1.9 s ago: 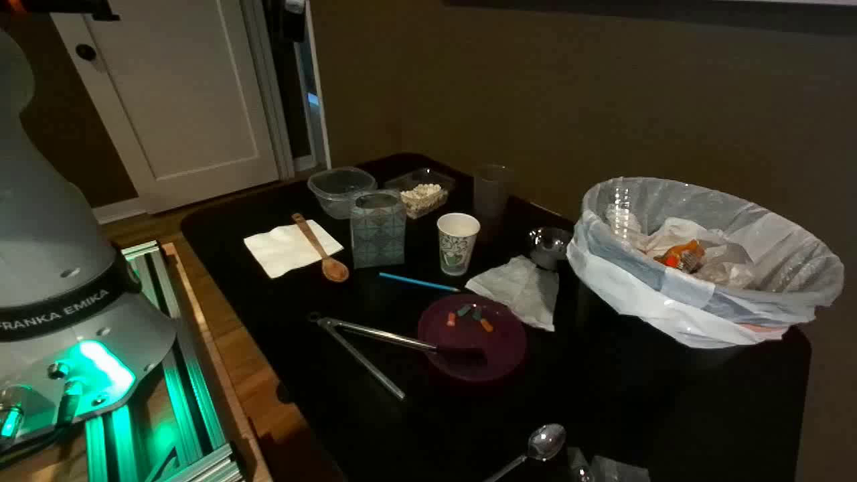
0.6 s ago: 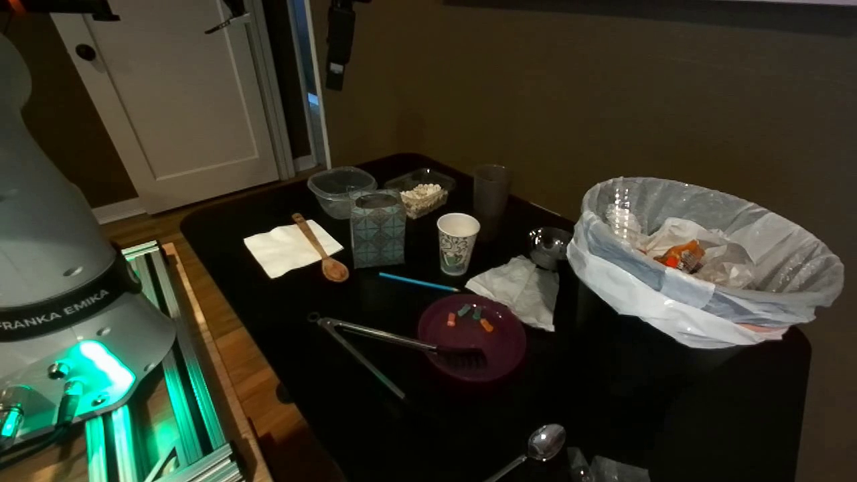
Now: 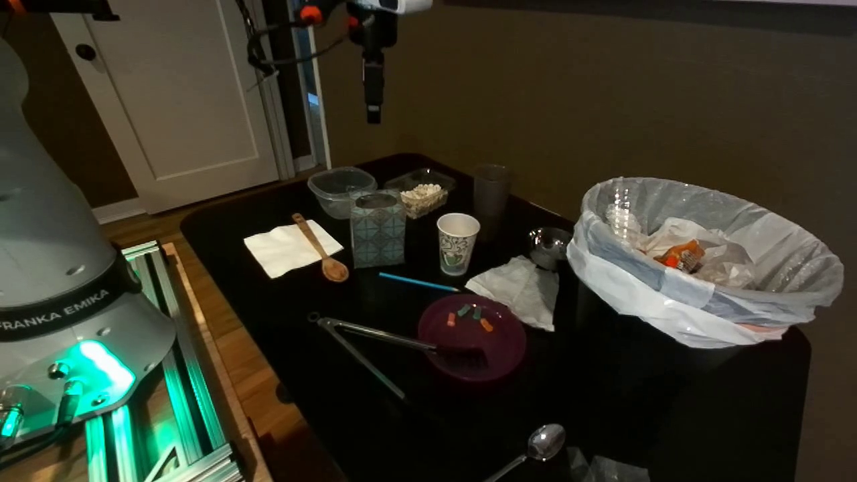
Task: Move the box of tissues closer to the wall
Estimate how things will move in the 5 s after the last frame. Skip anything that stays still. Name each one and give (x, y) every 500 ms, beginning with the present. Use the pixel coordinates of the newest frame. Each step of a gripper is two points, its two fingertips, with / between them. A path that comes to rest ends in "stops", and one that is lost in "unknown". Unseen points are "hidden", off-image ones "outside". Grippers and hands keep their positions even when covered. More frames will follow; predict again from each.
blue patterned tissue box: (378, 229) (378, 229) (378, 229) (378, 229) (378, 226) (379, 219) (382, 191) (401, 128) (408, 104) (425, 78) (432, 52)
gripper: (374, 120)/(373, 99) (358, 193)/(358, 170) (353, 222)/(359, 198) (369, 228)/(372, 205) (378, 222)/(377, 205) (380, 227)/(379, 223) (381, 204)/(381, 202) (403, 135)/(403, 134) (412, 105)/(412, 104) (429, 87)/(428, 86) (449, 13)/(447, 13)

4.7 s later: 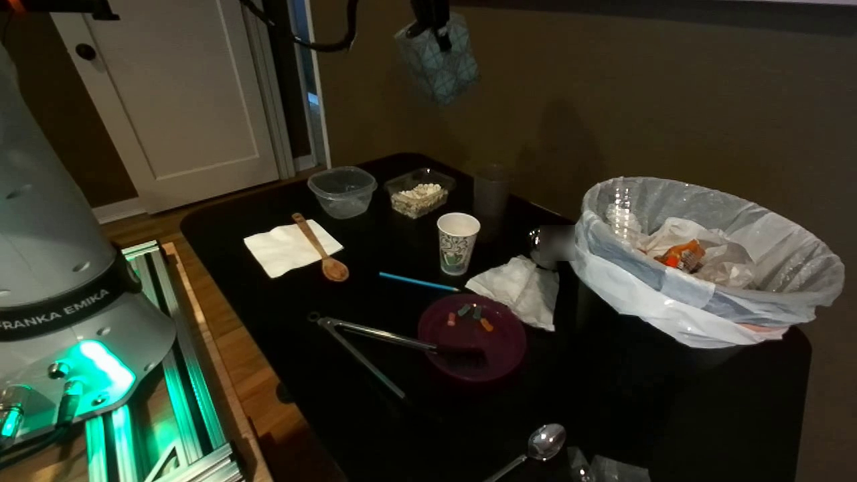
blue patterned tissue box: (438, 59) (426, 47) (415, 35) (386, 78) (391, 100) (393, 115) (396, 141) (401, 153) (407, 159) (408, 153) (417, 150)
gripper: (447, 48)/(446, 48) (442, 6)/(441, 6) (435, 18)/(433, 19) (404, 68)/(402, 68) (411, 90)/(410, 90) (412, 110)/(410, 110) (411, 134)/(409, 134) (415, 146)/(414, 146) (424, 151)/(423, 151) (424, 143)/(423, 143) (428, 141)/(427, 141)

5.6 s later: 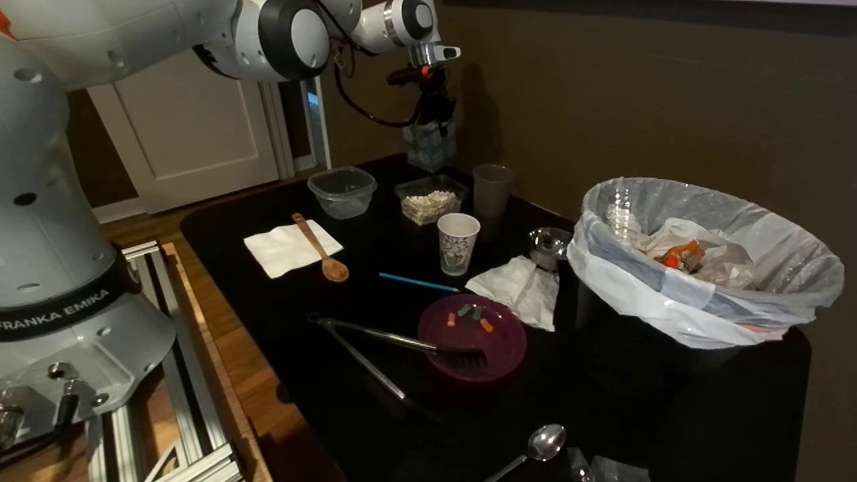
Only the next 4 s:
blue patterned tissue box: (430, 146) (422, 149) (417, 157) (417, 163) stops
gripper: (445, 133)/(444, 133) (438, 138)/(437, 138) (431, 149)/(430, 149) (431, 151)/(429, 151) (436, 148)/(422, 148) (443, 128)/(424, 126) (434, 106)/(412, 106) (415, 108)/(399, 105) (417, 108)/(400, 105)

